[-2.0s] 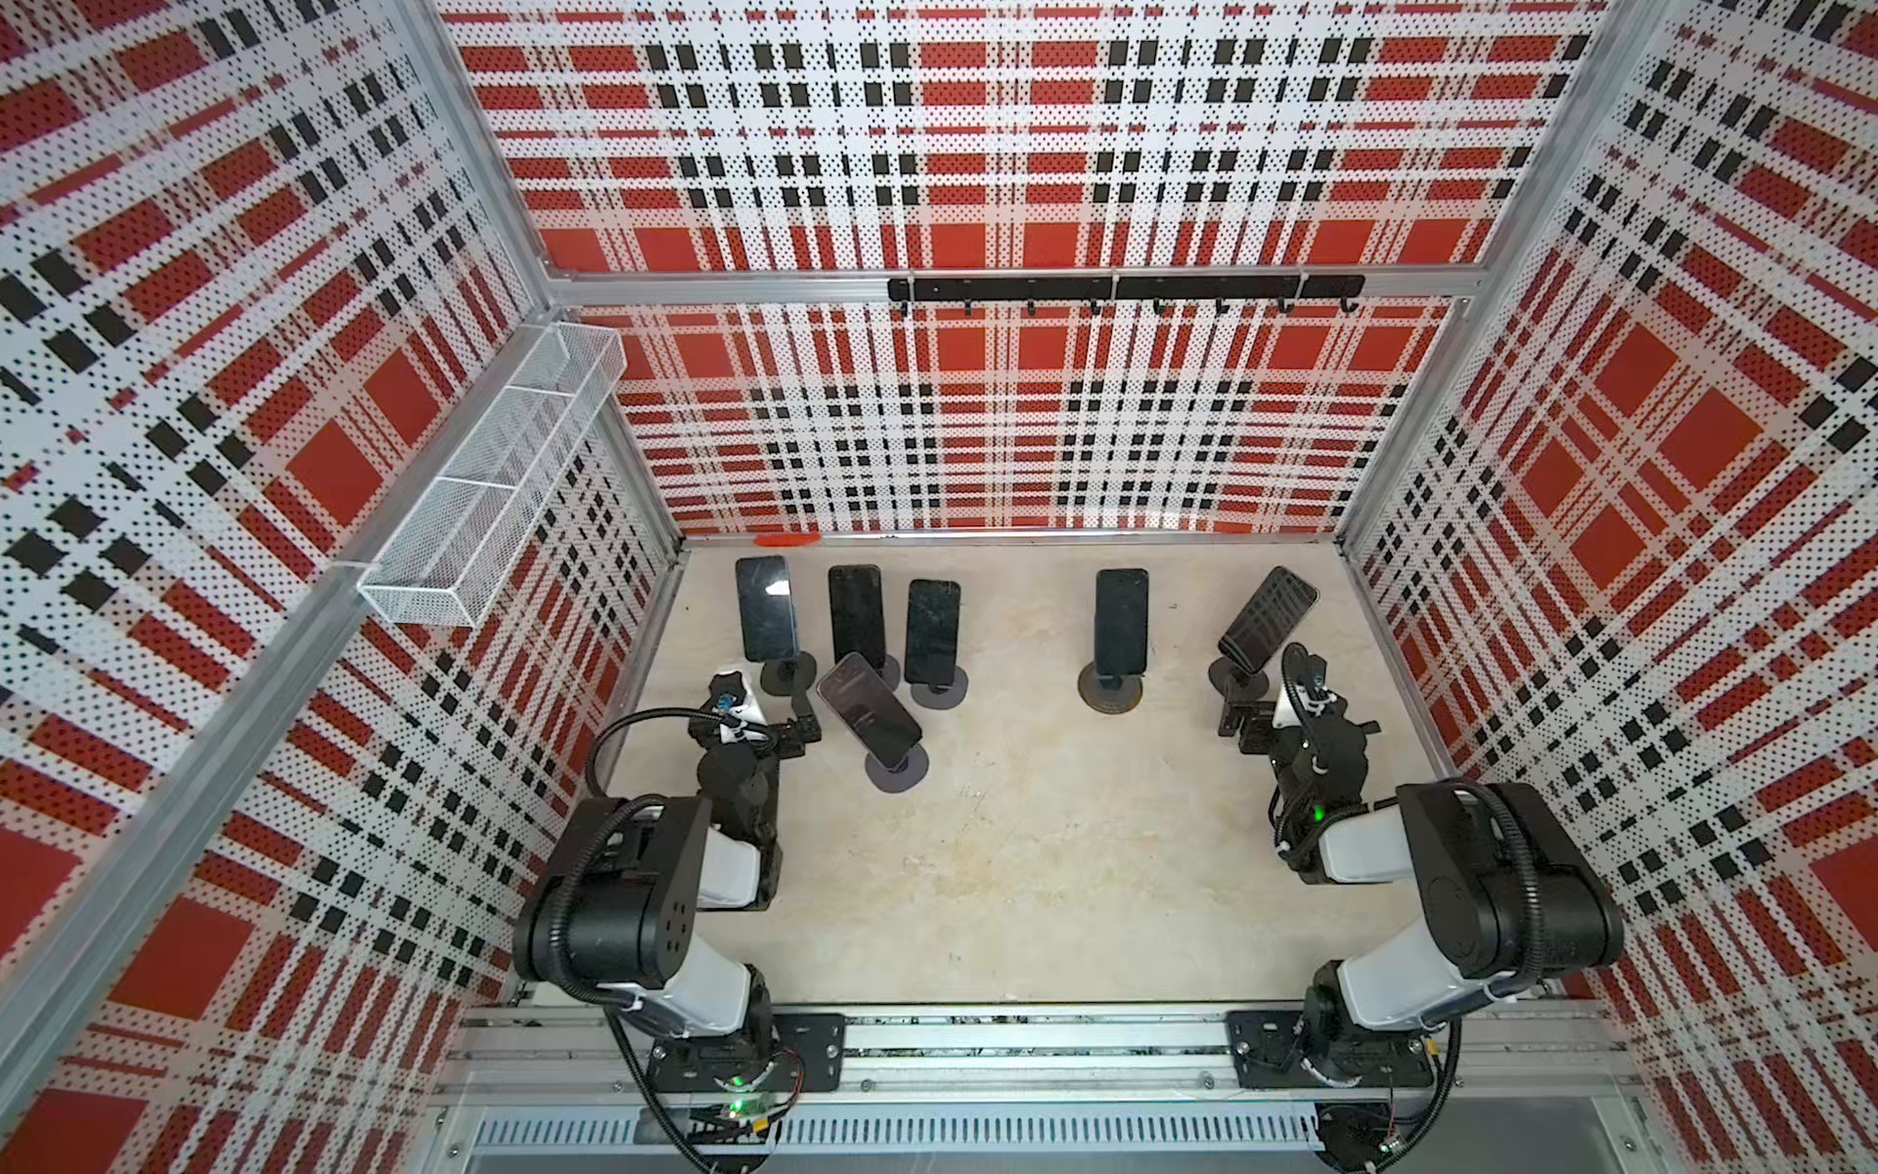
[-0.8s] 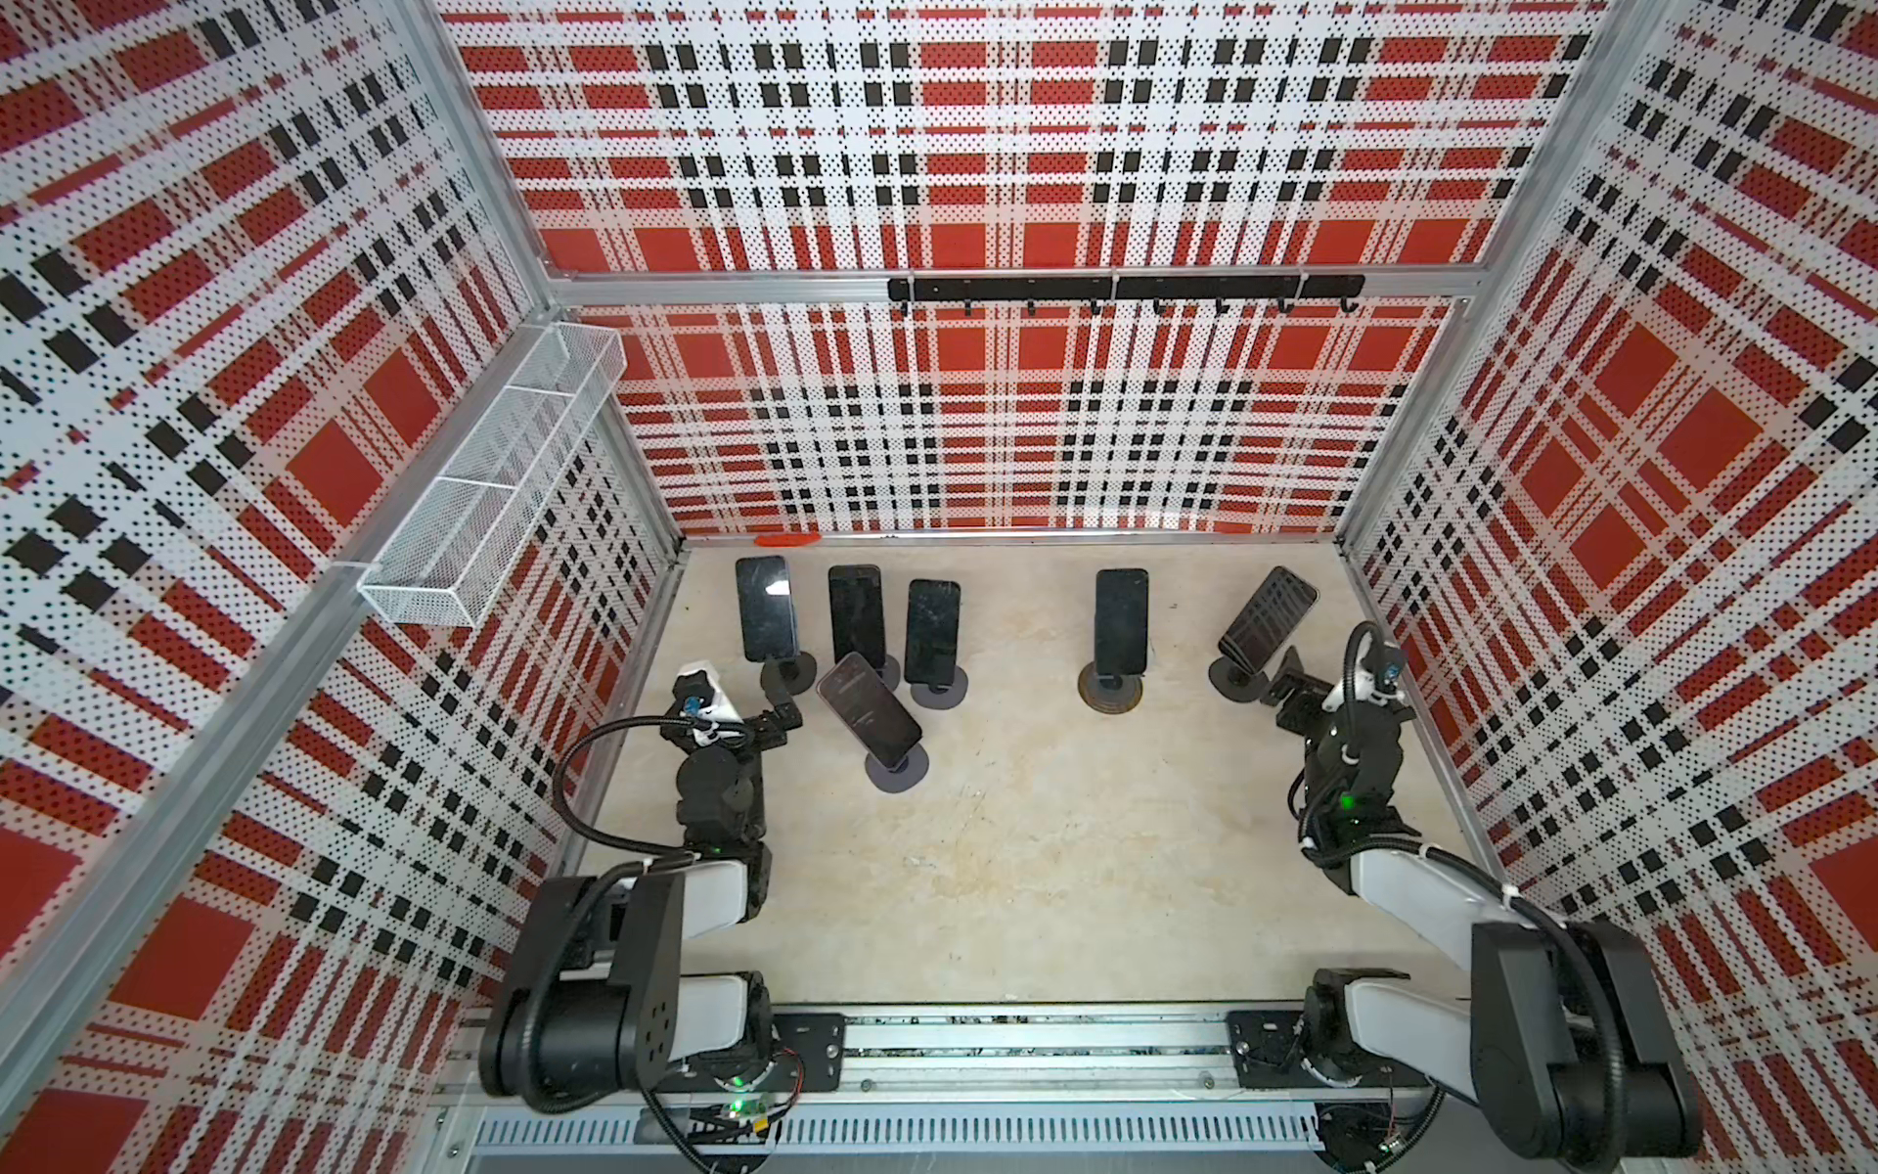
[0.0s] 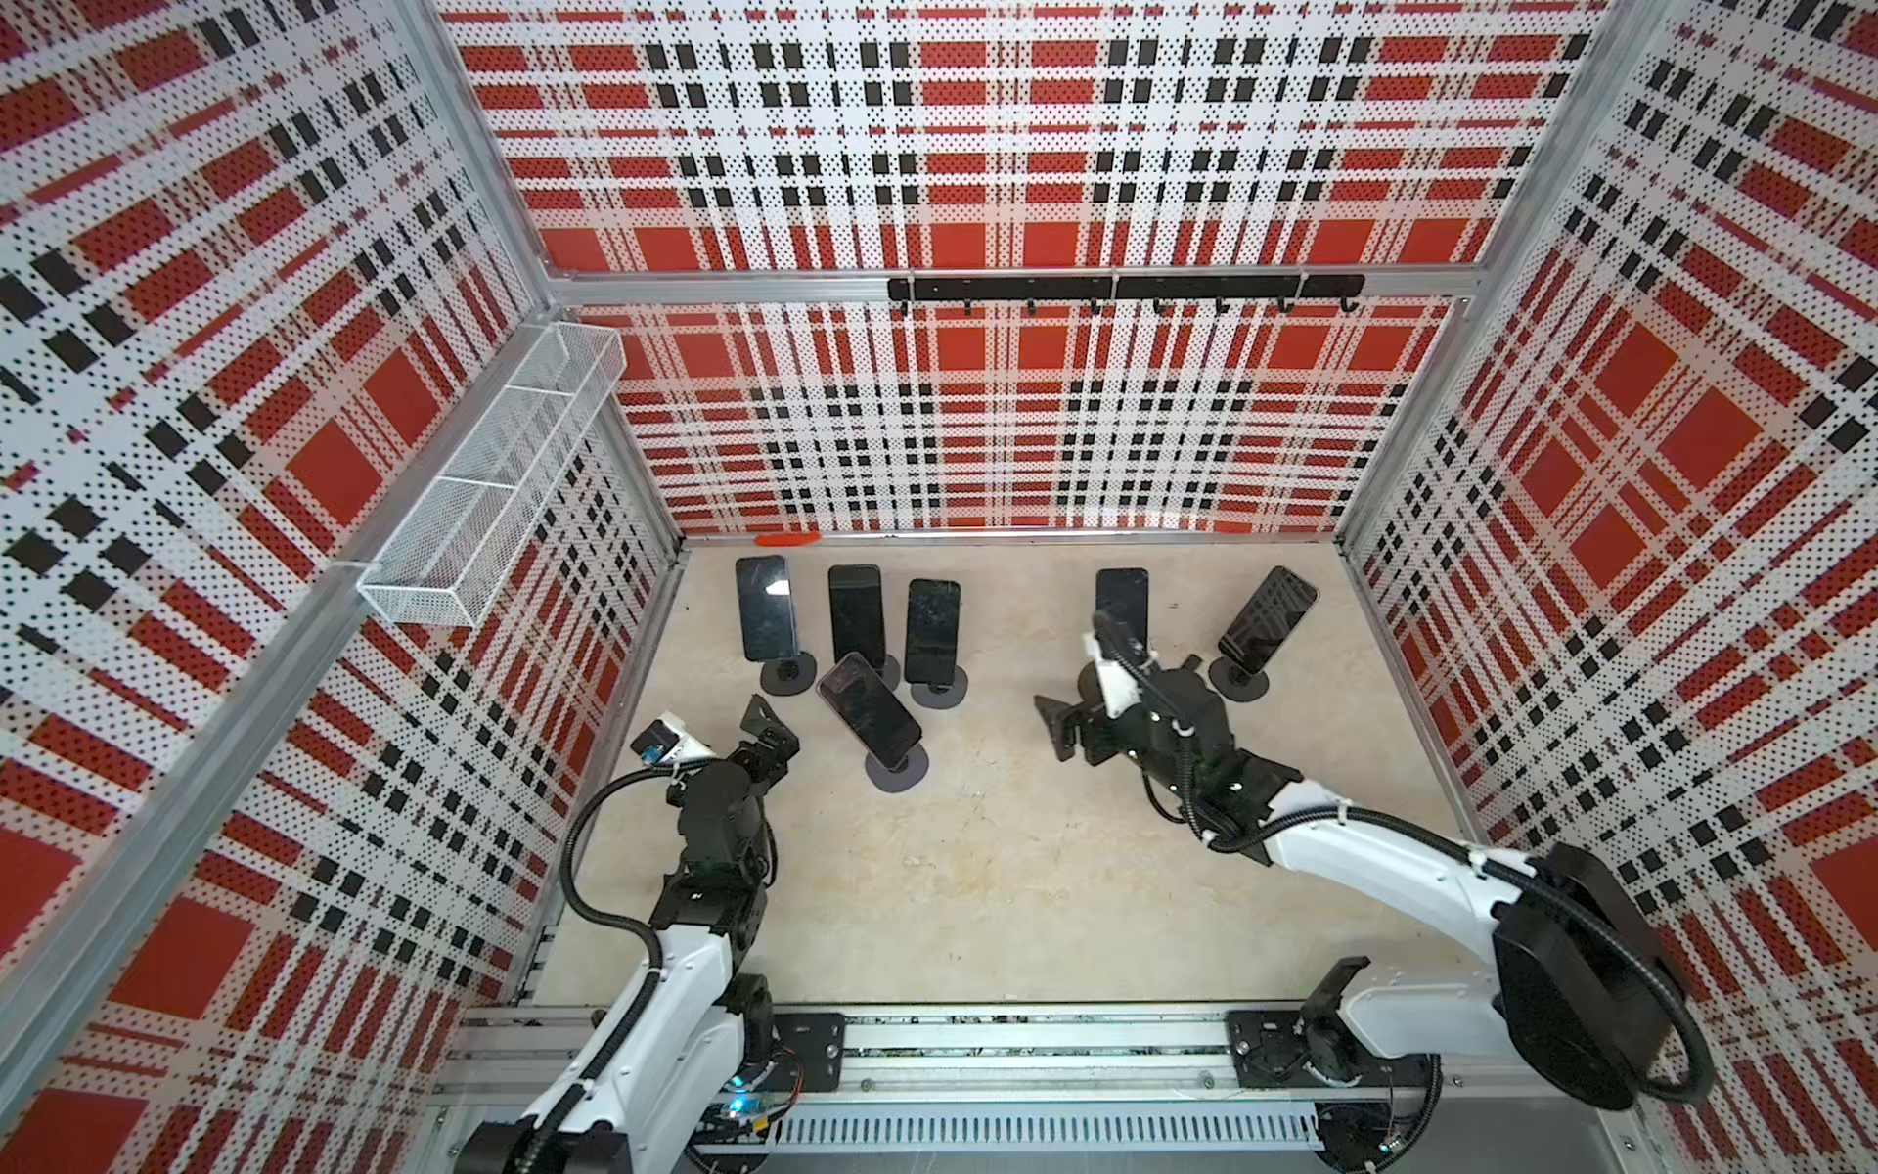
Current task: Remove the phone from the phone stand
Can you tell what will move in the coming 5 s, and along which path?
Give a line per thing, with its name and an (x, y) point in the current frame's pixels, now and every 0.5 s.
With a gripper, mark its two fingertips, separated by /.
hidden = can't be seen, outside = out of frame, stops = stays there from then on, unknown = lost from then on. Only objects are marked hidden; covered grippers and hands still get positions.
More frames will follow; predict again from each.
robot's left gripper: (706, 747)/(761, 700) (724, 764)/(781, 720) (734, 763)/(789, 721) stops
robot's right gripper: (1037, 701)/(1101, 669) (888, 714)/(943, 666) (827, 701)/(881, 652) (819, 700)/(873, 651) (817, 702)/(870, 652) (817, 698)/(869, 648) (818, 705)/(863, 657) (818, 704)/(860, 658) (815, 687)/(860, 638) (814, 691)/(866, 638) (816, 709)/(866, 656)

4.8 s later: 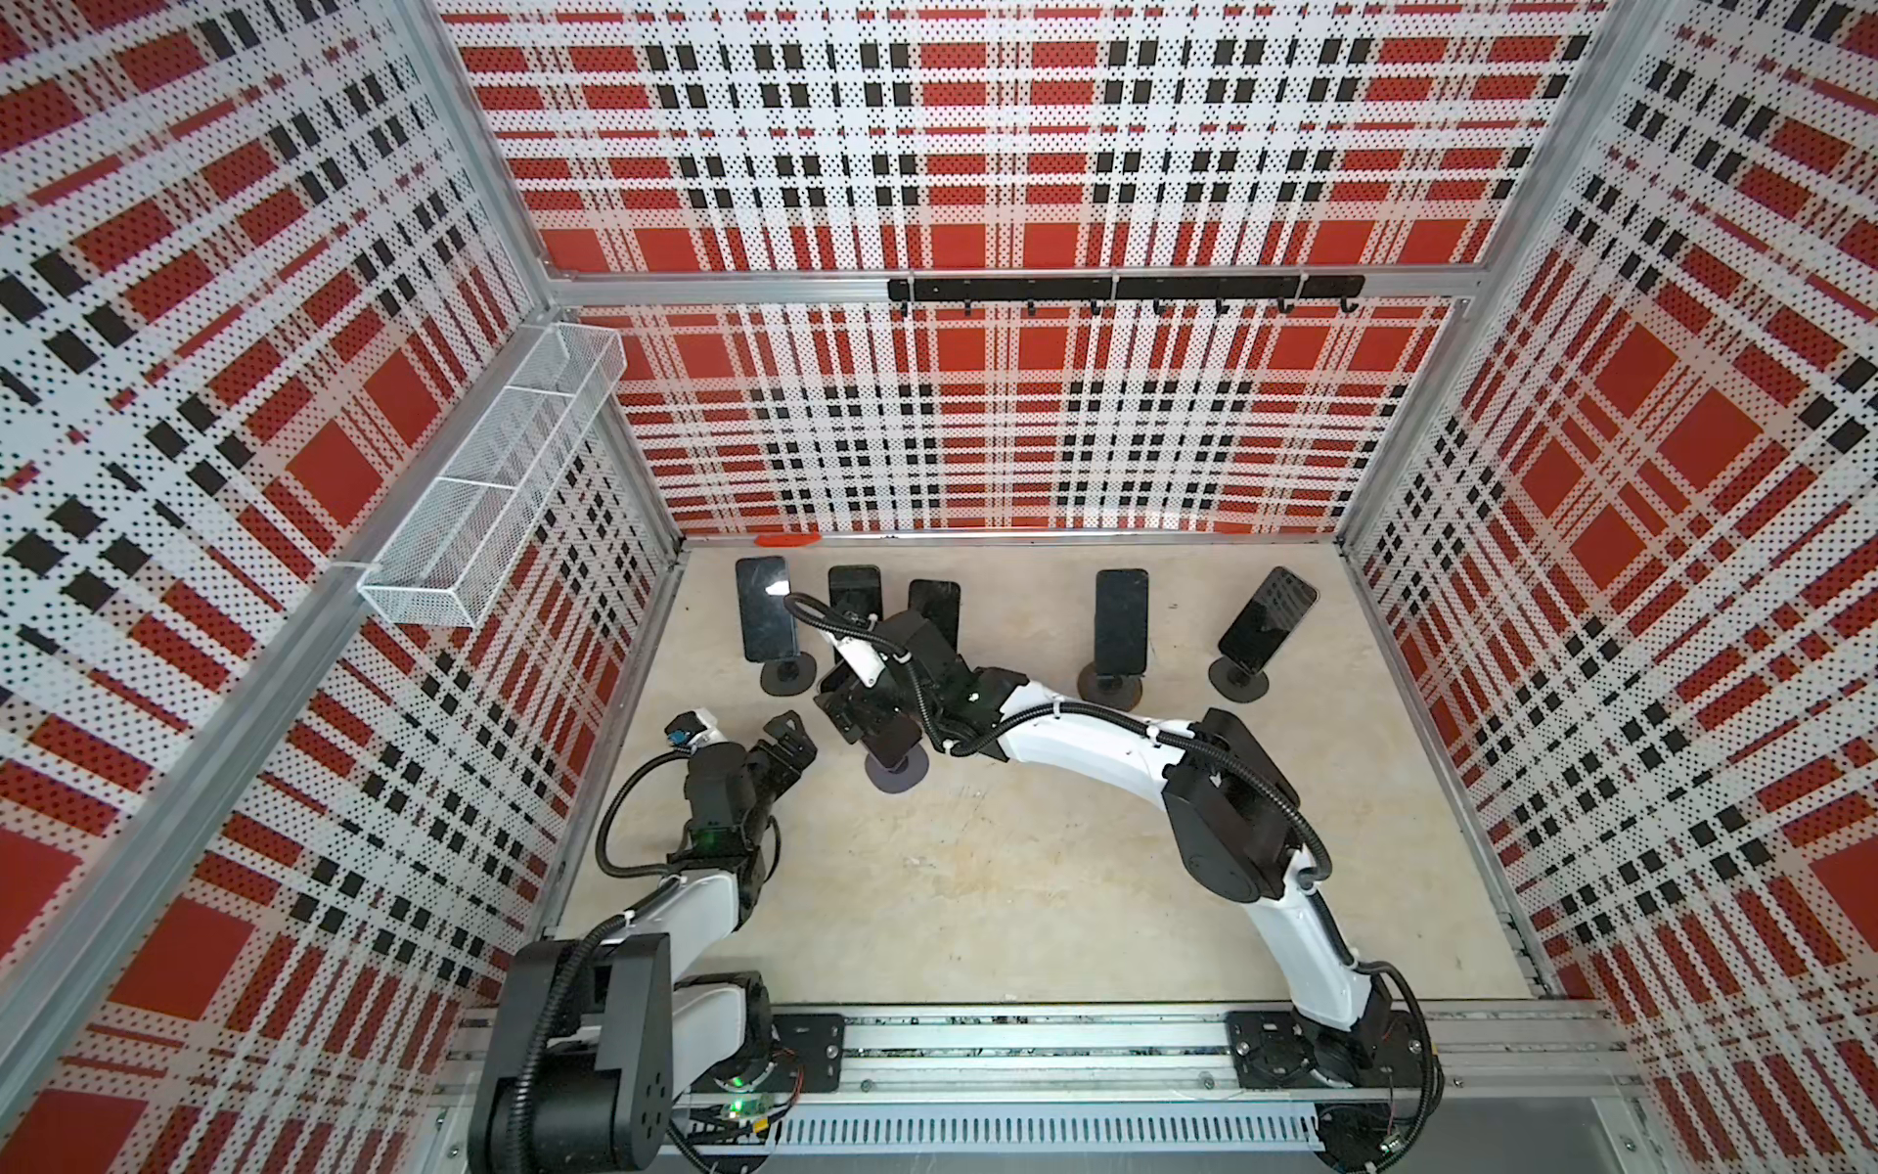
dark smartphone: (869, 710) (869, 710) (869, 710) (871, 706) (907, 712) (1006, 762) (1106, 828) (1174, 891) (1188, 905) (1180, 893) (1174, 883)
robot's left gripper: (747, 760)/(794, 717) (746, 763)/(793, 719) (741, 765)/(787, 720) (739, 765)/(785, 720) (741, 767)/(787, 721) (745, 764)/(791, 719) (750, 756)/(792, 710) (814, 673)/(878, 643) (897, 686)/(979, 684) (878, 690)/(961, 684) (860, 696)/(943, 684)
robot's right gripper: (814, 702)/(865, 649) (821, 706)/(867, 658) (824, 705)/(862, 665) (826, 703)/(864, 662) (842, 674)/(887, 637) (965, 716)/(1013, 689) (1064, 799)/(1116, 784) (1150, 851)/(1206, 855) (1156, 864)/(1213, 869) (1146, 847)/(1202, 852) (1138, 839)/(1198, 844)

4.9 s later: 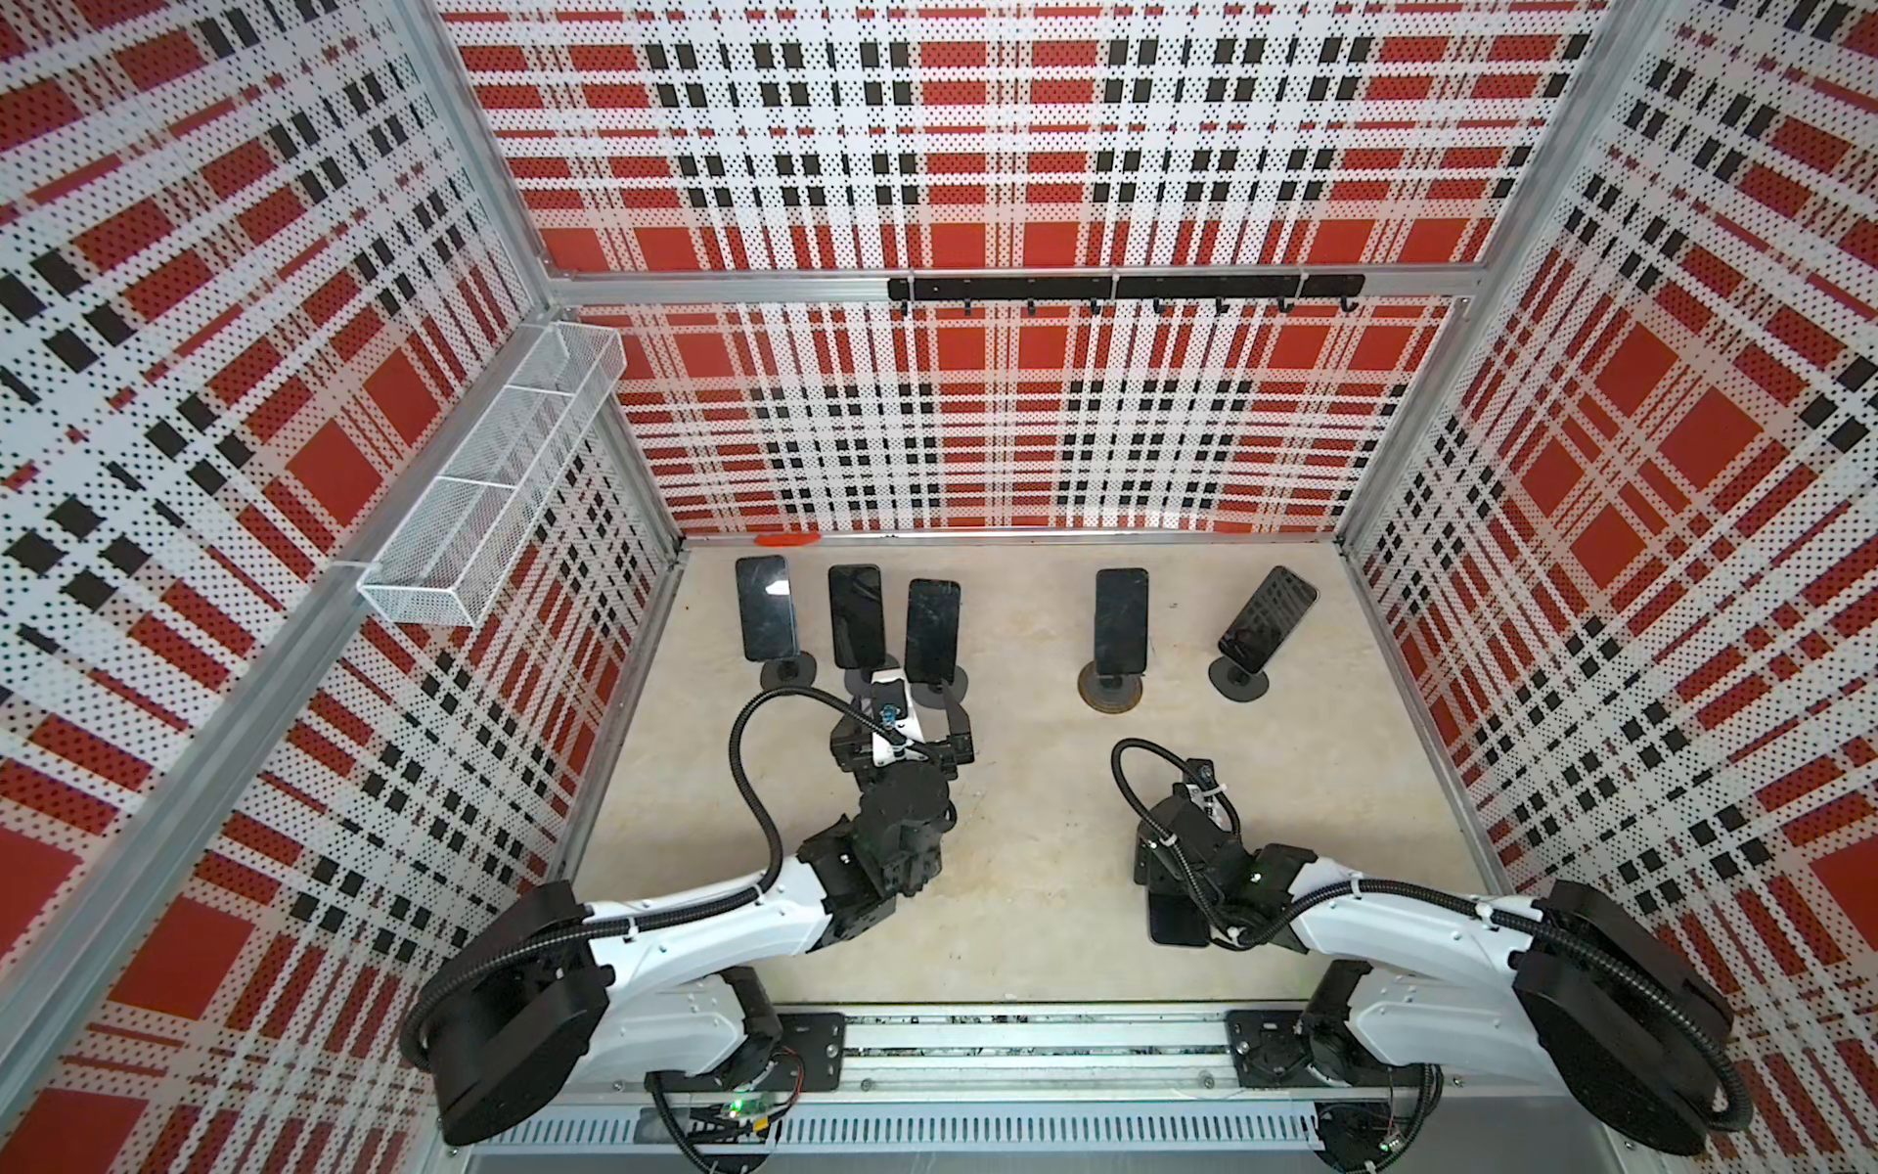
robot's right gripper: (1141, 841)/(1200, 846) (1139, 836)/(1200, 843) (1131, 741)/(1199, 750) (1100, 611)/(1174, 615) (1088, 574)/(1158, 575) (1093, 563)/(1163, 564) (1093, 569)/(1161, 573) (1092, 579)/(1149, 583) (1097, 583)/(1147, 585) (1103, 581)/(1154, 584) (1114, 572)/(1166, 576)

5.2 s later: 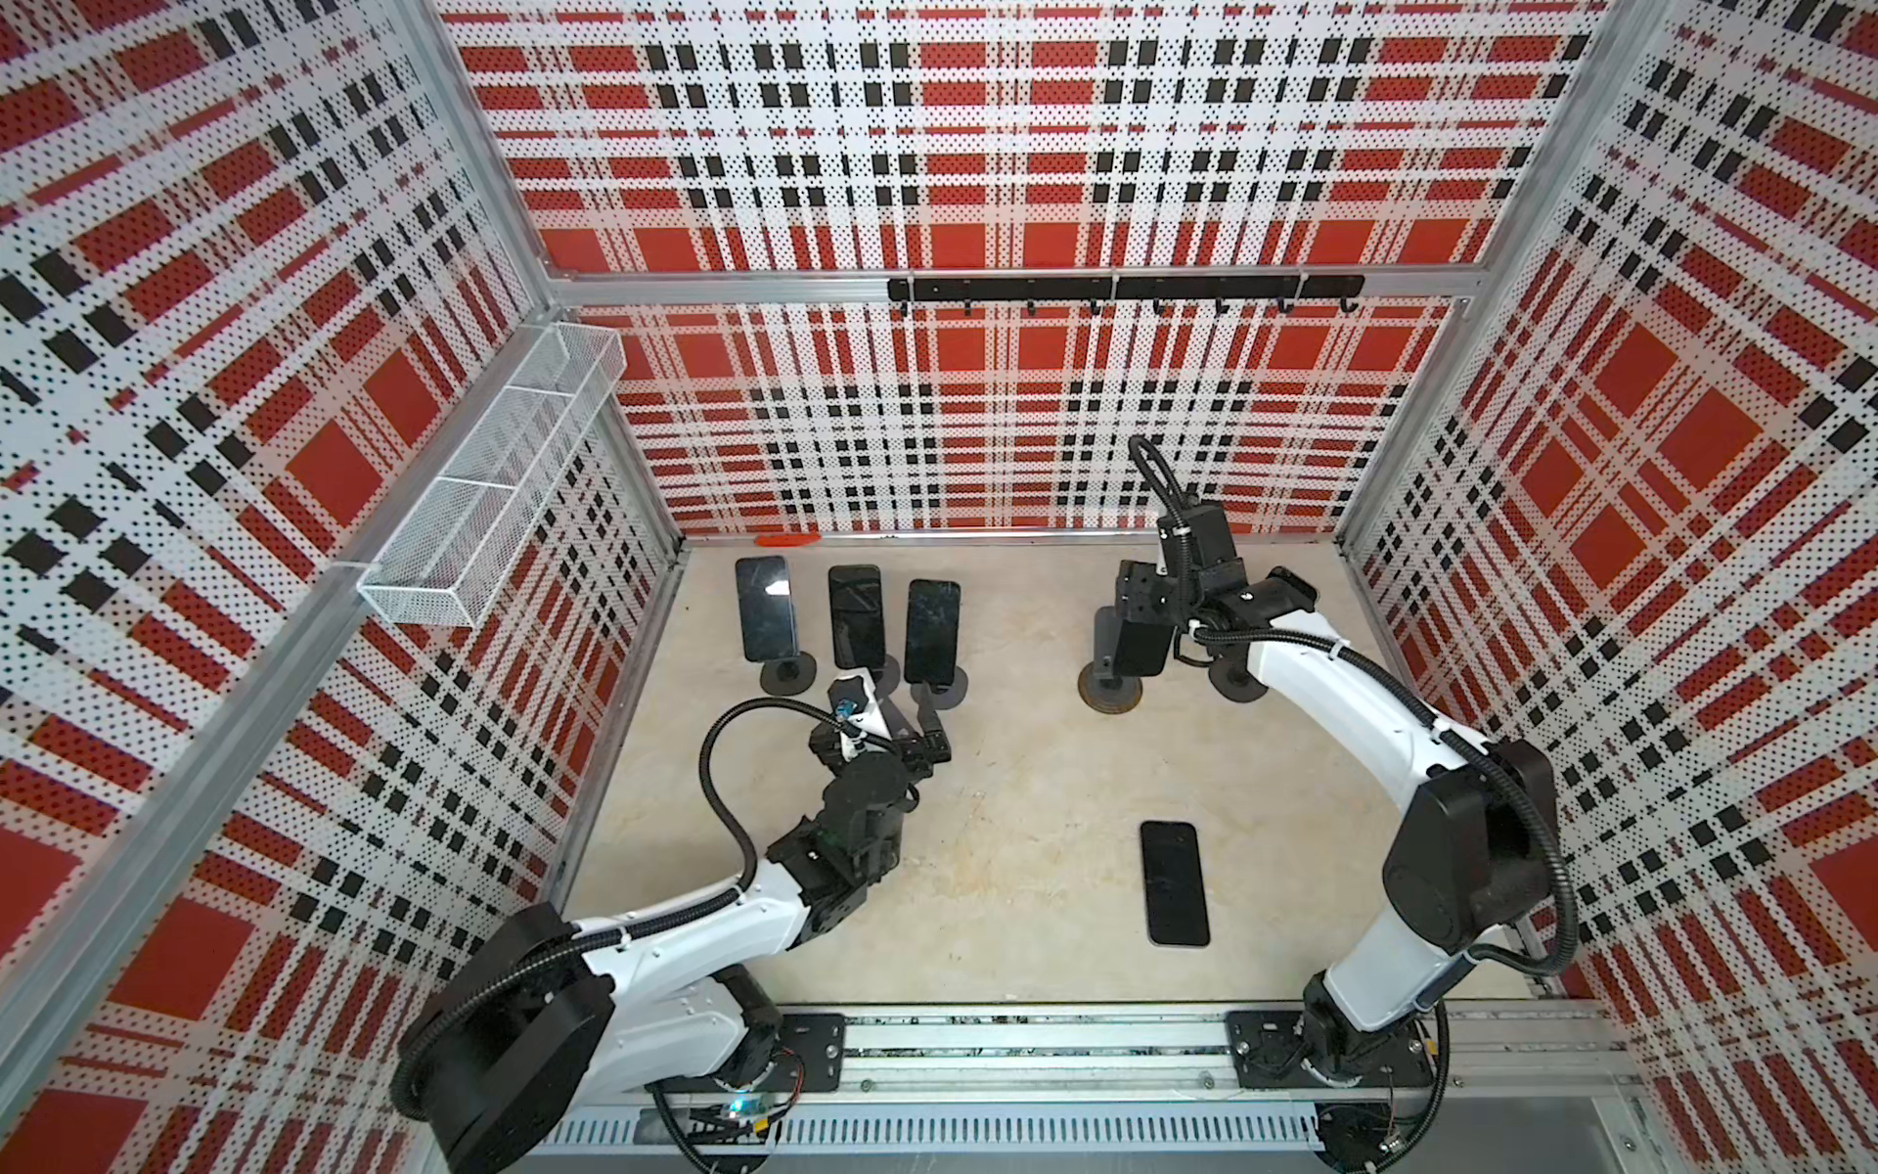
black smartphone: (1144, 619) (1108, 684) (1049, 776) (1032, 831) (1057, 866) (1071, 891) (1069, 894) (1064, 890) stops
robot's right gripper: (1118, 582)/(1171, 586) (1075, 651)/(1127, 649) (996, 743)/(1047, 728) (994, 802)/(1044, 782) (1012, 829)/(1061, 808) (1022, 853)/(1070, 834) (1017, 849)/(1062, 833) (1010, 846)/(1057, 830) (1002, 842)/(1052, 826) stops

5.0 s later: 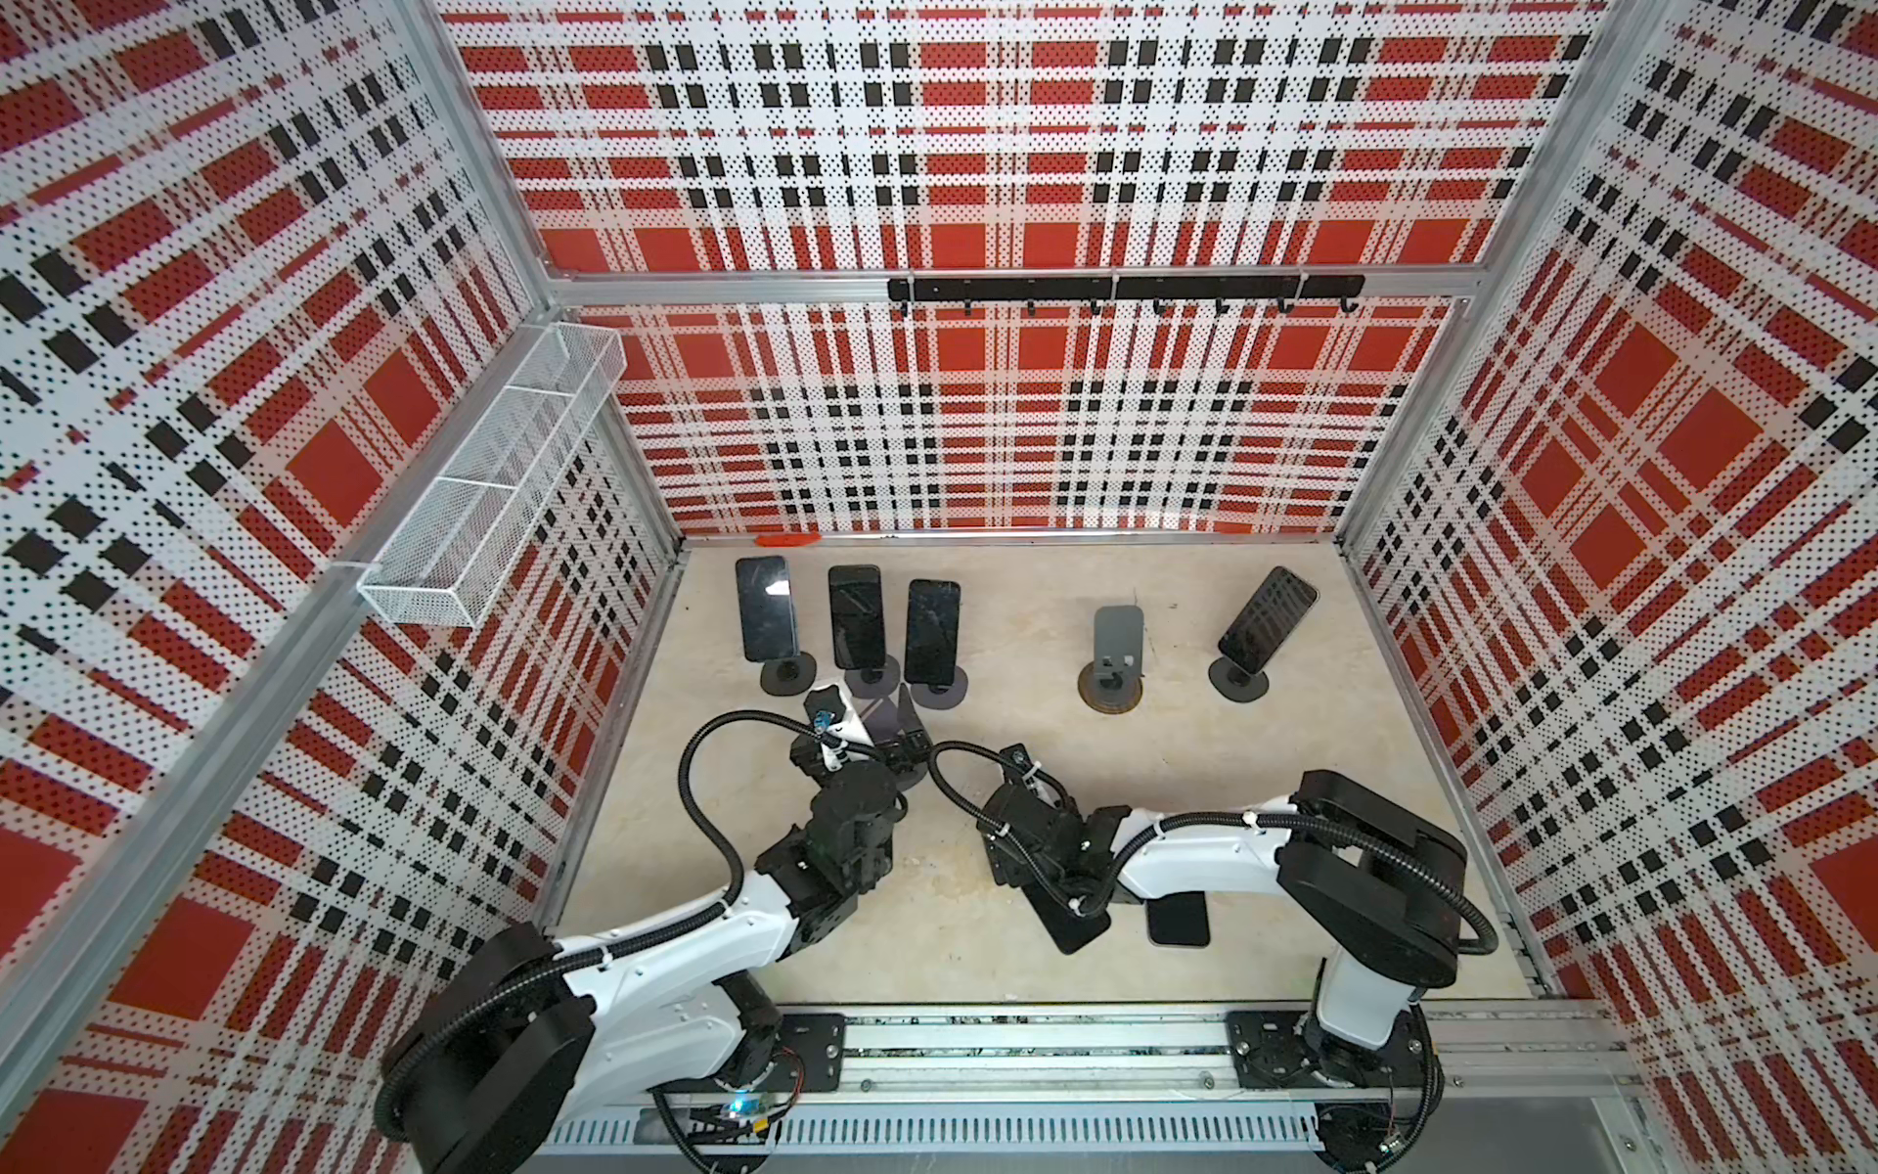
robot's left gripper: (827, 708)/(904, 689) (825, 708)/(902, 688) (823, 705)/(900, 684) (856, 703)/(937, 692) (871, 699)/(953, 694) (858, 702)/(939, 696) stops
robot's right gripper: (991, 845)/(1044, 824) (990, 841)/(1047, 816) (1037, 719)/(1115, 696) (1195, 645)/(1282, 655) (1265, 592)/(1336, 634) (1269, 557)/(1332, 601) (1273, 567)/(1338, 605) (1268, 564)/(1331, 601) (1263, 572)/(1325, 606) stops

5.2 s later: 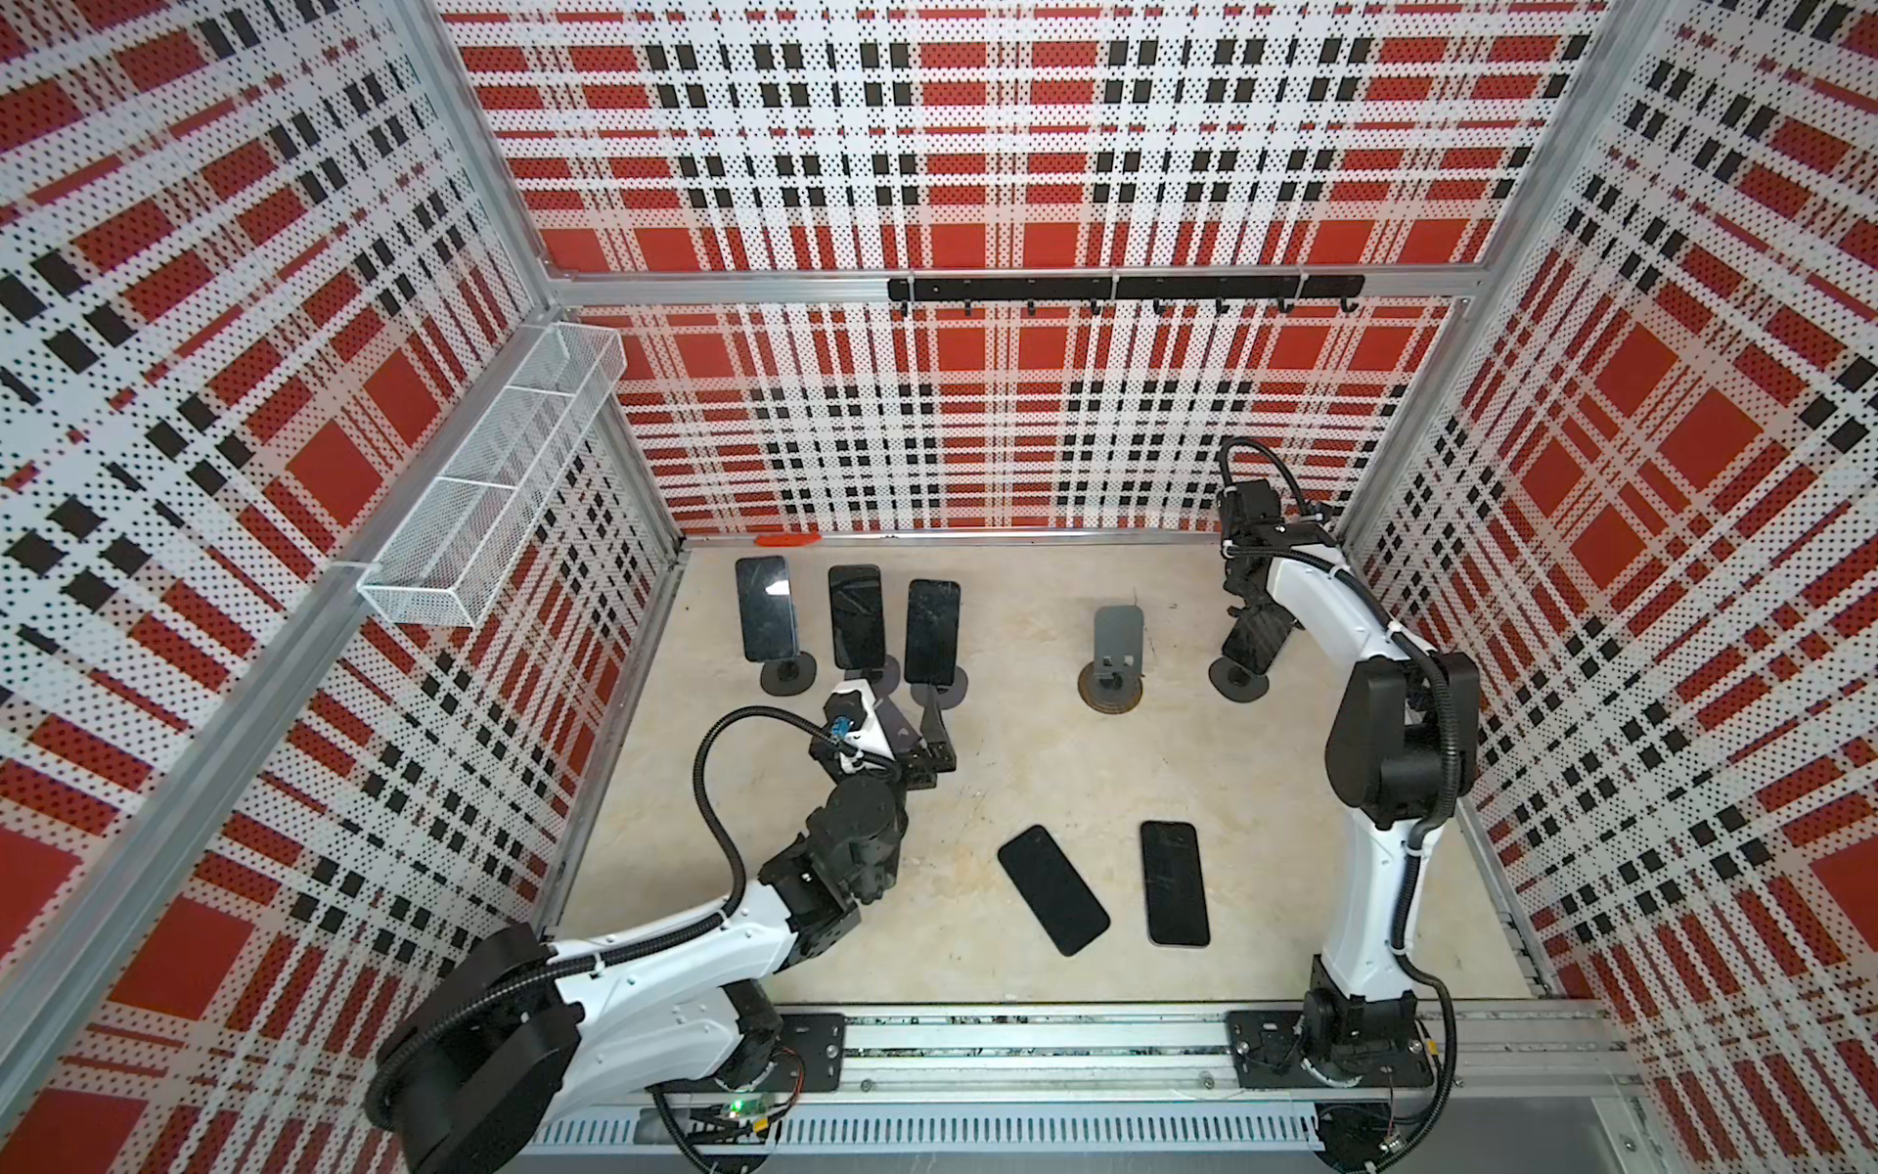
glossy black smartphone: (1268, 619) (1274, 630) (1268, 632) (1223, 648) (1156, 700) (1111, 768) (1089, 802) (1093, 824) (1098, 859) (1098, 879) (1098, 883)
robot's right gripper: (1266, 582)/(1313, 607) (1264, 596)/(1317, 615) (1265, 591)/(1323, 604) (1182, 600)/(1243, 598) (1118, 670)/(1175, 658) (1071, 742)/(1124, 725) (1048, 780)/(1099, 762) (1050, 799)/(1102, 786) (1063, 825)/(1119, 822) (1063, 844)/(1120, 843) (1063, 849)/(1120, 848)

